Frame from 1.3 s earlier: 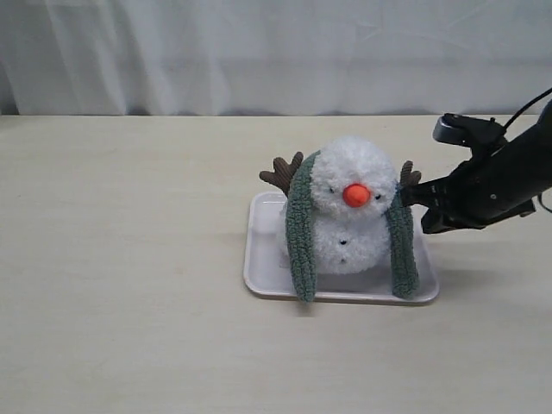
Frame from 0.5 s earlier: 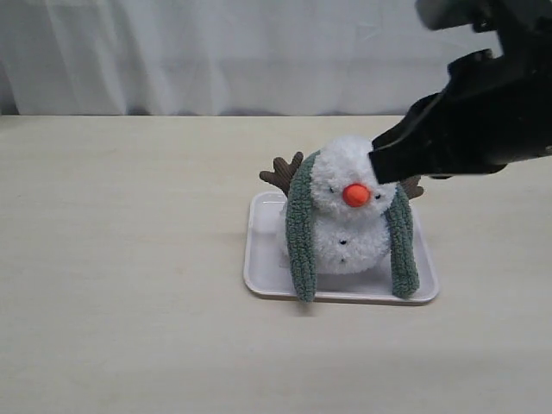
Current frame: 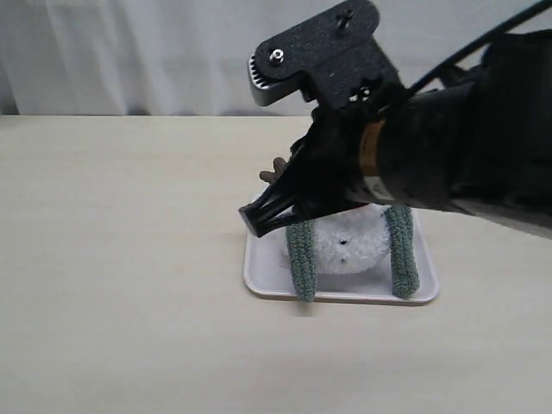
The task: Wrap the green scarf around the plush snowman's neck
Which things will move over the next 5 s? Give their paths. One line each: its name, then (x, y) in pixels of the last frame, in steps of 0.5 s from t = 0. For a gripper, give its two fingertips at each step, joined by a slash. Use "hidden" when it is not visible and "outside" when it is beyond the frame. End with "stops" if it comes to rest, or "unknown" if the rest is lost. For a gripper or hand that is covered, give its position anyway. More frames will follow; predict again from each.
green scarf: (348, 223) (348, 223) (348, 223) (348, 223) (353, 227) (357, 231) stops
robot's right gripper: (297, 165)/(307, 160) (264, 232)/(299, 216) (276, 234)/(312, 223) (290, 230)/(306, 225) (314, 221)/(318, 220) (327, 242)/(331, 240) (343, 254)/(346, 252) (346, 263)/(349, 260) (339, 261)/(362, 239) (313, 167)/(318, 164) (319, 169)/(322, 167)

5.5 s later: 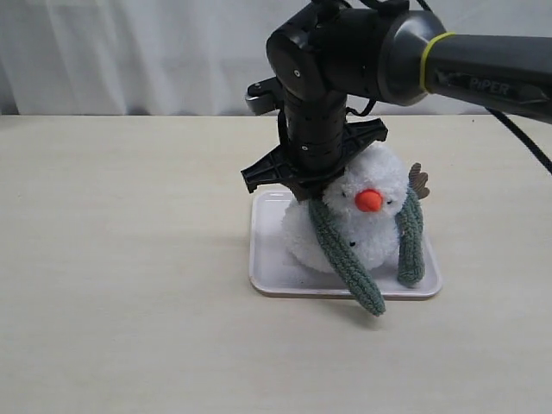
robot's right gripper: (315, 192)/(318, 190) (315, 167)/(318, 166) (377, 109)/(381, 108) (424, 204)/(427, 204) (431, 173)/(435, 172) (497, 89)/(501, 89) outside outside outside outside outside

